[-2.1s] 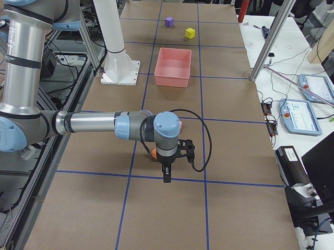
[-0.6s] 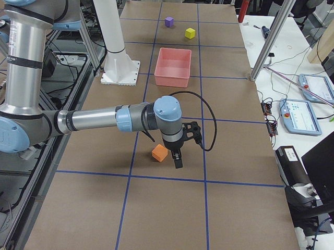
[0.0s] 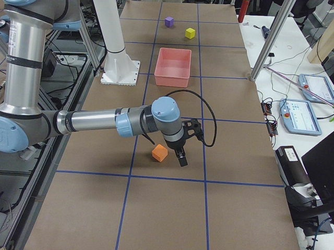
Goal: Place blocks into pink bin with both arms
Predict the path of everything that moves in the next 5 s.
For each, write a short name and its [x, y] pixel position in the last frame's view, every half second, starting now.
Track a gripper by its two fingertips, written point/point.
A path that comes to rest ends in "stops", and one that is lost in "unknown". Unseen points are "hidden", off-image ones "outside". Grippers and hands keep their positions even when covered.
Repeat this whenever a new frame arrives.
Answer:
robot's left gripper: outside/[188, 3] [193, 13]/[187, 17] [192, 26]/[186, 29] [191, 30]/[186, 33] [192, 29]/[186, 33] [194, 26]/[189, 30] [194, 26]/[190, 30] [194, 27]/[189, 31] [192, 30]/[187, 34] [191, 32]/[186, 36] [191, 31]/[188, 34]

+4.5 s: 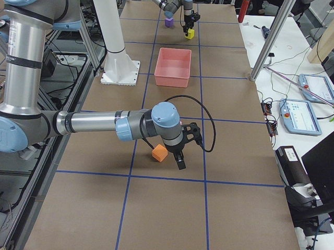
yellow block: [190, 33] [191, 30] [189, 30] [182, 38] [175, 53] [168, 67] [165, 72] stops
pink block: hidden hidden hidden hidden hidden [174, 126] [174, 126] [175, 126] [175, 127] [176, 126] [178, 113]
robot's left gripper: [191, 32]/[186, 36] [191, 31]/[188, 34] [192, 26]/[189, 28] [182, 38]/[180, 41] [176, 45]/[172, 49] [187, 36]/[180, 42] [193, 29]/[186, 35] stops
robot's right gripper: [177, 148]/[183, 166] [177, 147]/[183, 165] [177, 139]/[182, 157] [180, 129]/[184, 145] [180, 121]/[185, 135] [177, 110]/[185, 122] [172, 116]/[182, 125] [171, 121]/[181, 130] [171, 124]/[181, 132] [174, 125]/[182, 131] [176, 117]/[181, 124]

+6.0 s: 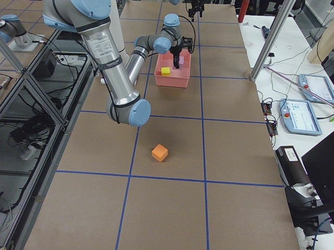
pink block: [180, 61] [180, 68] [180, 74] [180, 76] [180, 76] [180, 76] [180, 76] [180, 76] [180, 76] hidden hidden
purple block: hidden hidden hidden hidden hidden [169, 22] [169, 22] [169, 22] [169, 22] [173, 23] [177, 25]
robot's left gripper: [200, 18]/[193, 22] [198, 16]/[191, 20] [188, 15]/[180, 18] [176, 12]/[171, 15] [172, 10]/[167, 13] [171, 11]/[166, 15] [172, 14]/[167, 18] [172, 18]/[167, 21] [172, 20]/[167, 24] [172, 23]/[169, 25] [177, 25]/[173, 28]
robot's right gripper: [178, 62]/[178, 68] [176, 55]/[174, 63] [177, 55]/[176, 63] [184, 58]/[185, 67] [186, 62]/[189, 72] [189, 72]/[194, 83] [188, 82]/[194, 93] [188, 85]/[193, 96] [187, 85]/[193, 97] [187, 87]/[193, 98] [185, 92]/[192, 103]

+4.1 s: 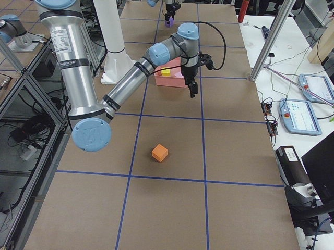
purple block: [169, 22] [173, 23] [178, 25] [182, 27] [184, 35] [183, 51] [183, 66] stops
orange block: [160, 153] [160, 153] [160, 153] [160, 153] [160, 153] [160, 153] [160, 153] [160, 153] [160, 153] [160, 154] [163, 147]
robot's left gripper: [172, 20]/[168, 24] [172, 23]/[169, 25] [178, 26]/[175, 28] [188, 26]/[185, 29] [186, 35]/[184, 39] [183, 43]/[180, 49] [183, 43]/[179, 49] [183, 43]/[179, 49] [183, 43]/[179, 49] [183, 43]/[179, 49] [185, 39]/[180, 45]
robot's right gripper: [187, 86]/[193, 97] [187, 87]/[192, 98] [185, 93]/[191, 104] [183, 103]/[190, 115] [178, 123]/[186, 136] [173, 136]/[180, 150] [164, 140]/[173, 153] [158, 140]/[168, 152] [157, 145]/[166, 156] [154, 149]/[164, 160] [157, 149]/[163, 157]

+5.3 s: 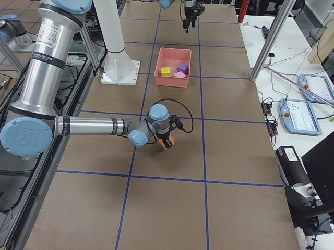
orange block: [166, 141] [180, 117] [180, 89] [179, 61] [174, 59] [169, 59] stops
robot's left gripper: [193, 28]/[187, 34] [198, 11]/[193, 16] [195, 2]/[191, 8] outside/[189, 4] outside/[188, 4] outside/[187, 4] outside/[184, 1] outside stops
robot's right gripper: [163, 139]/[168, 147] [176, 116]/[179, 125] [181, 84]/[182, 92] [177, 57]/[177, 64] [176, 46]/[175, 53] [176, 42]/[174, 50] [187, 48]/[187, 57] [201, 70]/[205, 80] [203, 100]/[209, 113] [193, 132]/[199, 147] [178, 152]/[181, 170]

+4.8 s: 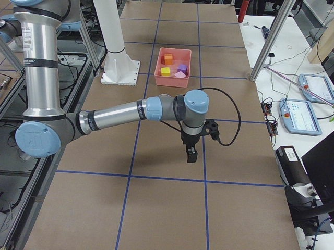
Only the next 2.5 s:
robot's right gripper: [185, 144]/[190, 161] [176, 155]/[178, 173] [176, 161]/[178, 179] stops

